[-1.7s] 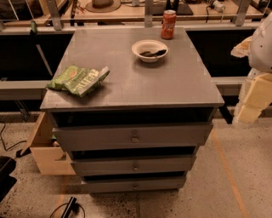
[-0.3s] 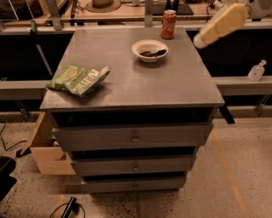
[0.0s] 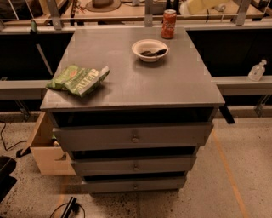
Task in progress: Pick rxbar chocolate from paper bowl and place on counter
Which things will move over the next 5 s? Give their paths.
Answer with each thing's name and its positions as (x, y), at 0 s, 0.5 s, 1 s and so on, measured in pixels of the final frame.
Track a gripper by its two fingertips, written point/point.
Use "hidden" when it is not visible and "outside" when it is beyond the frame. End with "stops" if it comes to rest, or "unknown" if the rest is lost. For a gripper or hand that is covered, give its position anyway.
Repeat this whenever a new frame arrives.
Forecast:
robot gripper with yellow fingers: (183, 10)/(182, 9) (182, 6)/(182, 7) (174, 9)/(174, 9) (161, 14)/(162, 13) (149, 20)/(150, 18) (147, 25)/(148, 23) (147, 30)/(149, 27) (148, 35)/(150, 32) (151, 41)/(152, 37) (150, 44)/(151, 39) (150, 47)/(151, 42)

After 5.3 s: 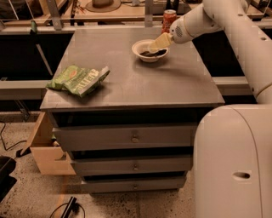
black rxbar chocolate bar: (153, 53) (152, 53) (147, 53) (146, 52) (147, 52) (147, 49) (147, 40) (149, 23) (160, 18) (175, 19) (180, 33)
white paper bowl: (150, 51) (148, 50) (144, 49) (142, 51) stops
robot gripper with yellow fingers: (150, 50)/(151, 45) (152, 55)/(152, 49) (153, 55)/(153, 51) (158, 53)/(157, 50) (159, 52)/(157, 49) (157, 45)/(156, 43) (152, 27)/(151, 25) (155, 8)/(153, 6) (167, 1)/(165, 0) (184, 0)/(181, 0) (187, 15)/(185, 14)

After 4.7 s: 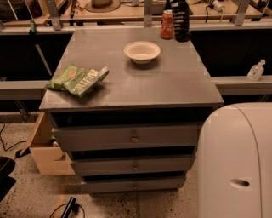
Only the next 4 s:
black rxbar chocolate bar: (181, 19) (179, 41) (165, 58) (158, 73) (157, 77) (161, 77) (164, 77) (165, 76) (167, 74)
robot gripper with yellow fingers: (190, 0)/(187, 0) (185, 22)/(183, 21) (172, 40)/(170, 38) (162, 59)/(161, 57) (159, 69)/(158, 67) (158, 76)/(157, 73) (158, 79)/(157, 75) (156, 80)/(156, 75) (153, 81)/(154, 73)

